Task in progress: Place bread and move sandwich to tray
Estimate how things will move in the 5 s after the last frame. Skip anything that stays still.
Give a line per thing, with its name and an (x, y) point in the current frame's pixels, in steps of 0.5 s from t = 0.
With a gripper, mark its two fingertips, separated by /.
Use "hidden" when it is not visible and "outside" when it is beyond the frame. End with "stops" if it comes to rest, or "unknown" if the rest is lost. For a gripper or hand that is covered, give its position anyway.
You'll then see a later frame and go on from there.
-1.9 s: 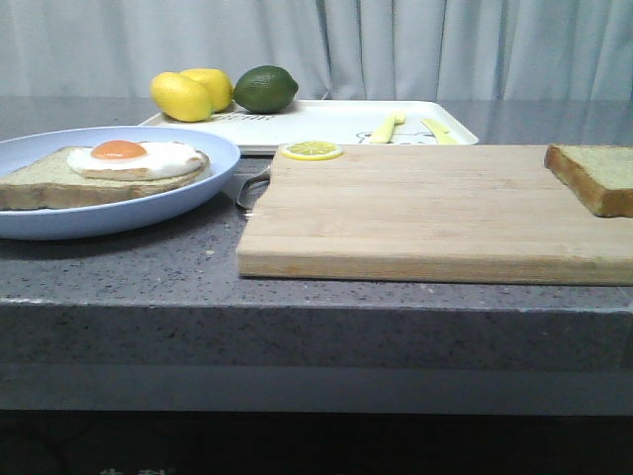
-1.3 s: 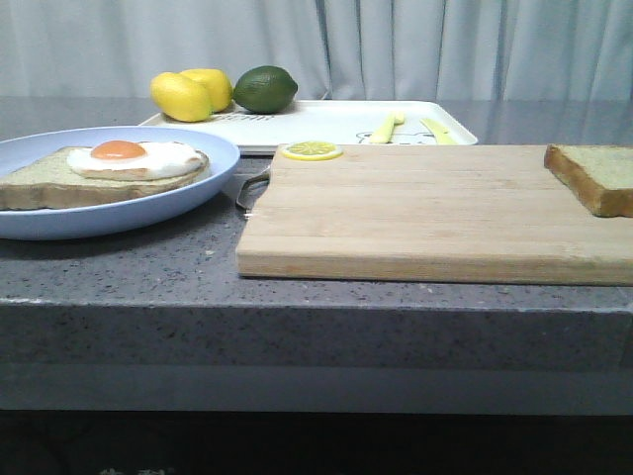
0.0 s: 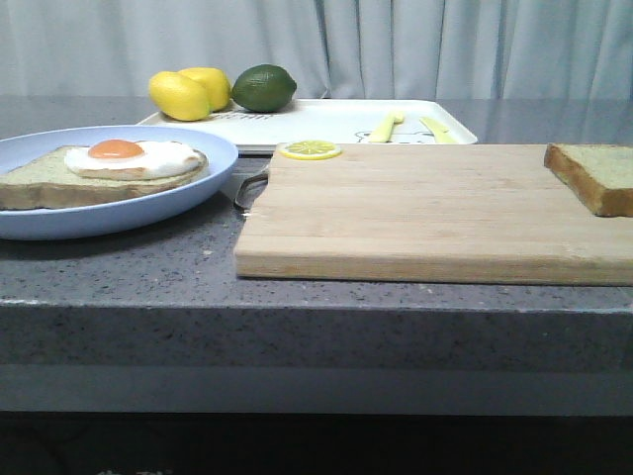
plain bread slice: (605, 179) (605, 179) (605, 179) (605, 179) (605, 179) (605, 178) (575, 98) (201, 56) (124, 113) (98, 136) (104, 142)
right gripper: outside outside outside outside outside outside outside (263, 0)/(295, 3) (178, 65)/(212, 80) (149, 80)/(189, 117) (208, 60)/(249, 105)

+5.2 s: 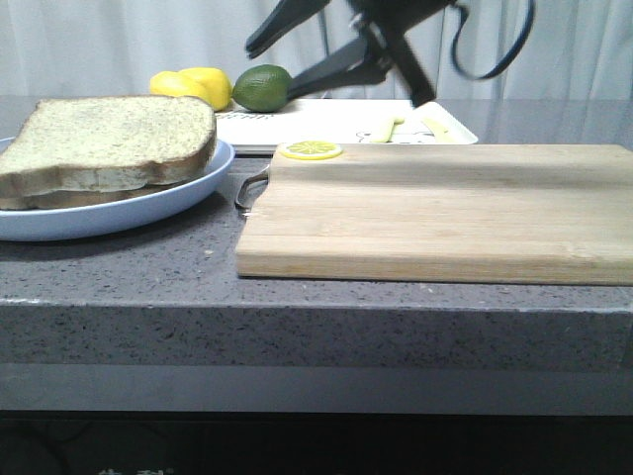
plain bread slice: (107, 144) (107, 143) (107, 142) (107, 142) (107, 142) (106, 142) (103, 140) (107, 131) (118, 76) (213, 48) (286, 81)
blue plate: (92, 185) (92, 185) (92, 185) (92, 185) (92, 185) (92, 184) (91, 182) (100, 172) (113, 115) (193, 77) (268, 109)
bread slice with fried egg: (99, 181) (99, 181) (99, 181) (99, 181) (99, 181) (98, 180) (97, 178) (100, 165) (110, 109) (199, 71) (274, 105)
left gripper: outside outside outside outside outside outside outside outside outside (118, 60)/(104, 69) (200, 98)/(187, 105)

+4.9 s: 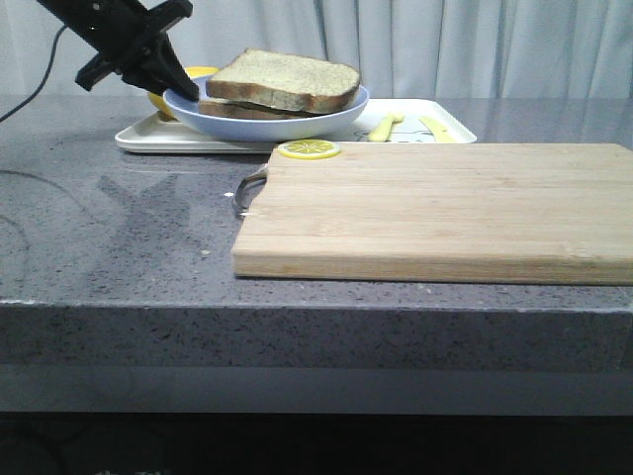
plain bread slice: (284, 81) (293, 82) (298, 87) (303, 91) stops
blue plate: (266, 109) (277, 109) (281, 114) (285, 118) stops
bread slice with fried egg: (272, 105) (281, 108) (284, 111) stops
left gripper: (198, 96)/(185, 104) (210, 105)/(196, 112) (210, 81)/(192, 93) (208, 58)/(189, 73) (199, 43)/(191, 51) outside outside outside outside outside outside

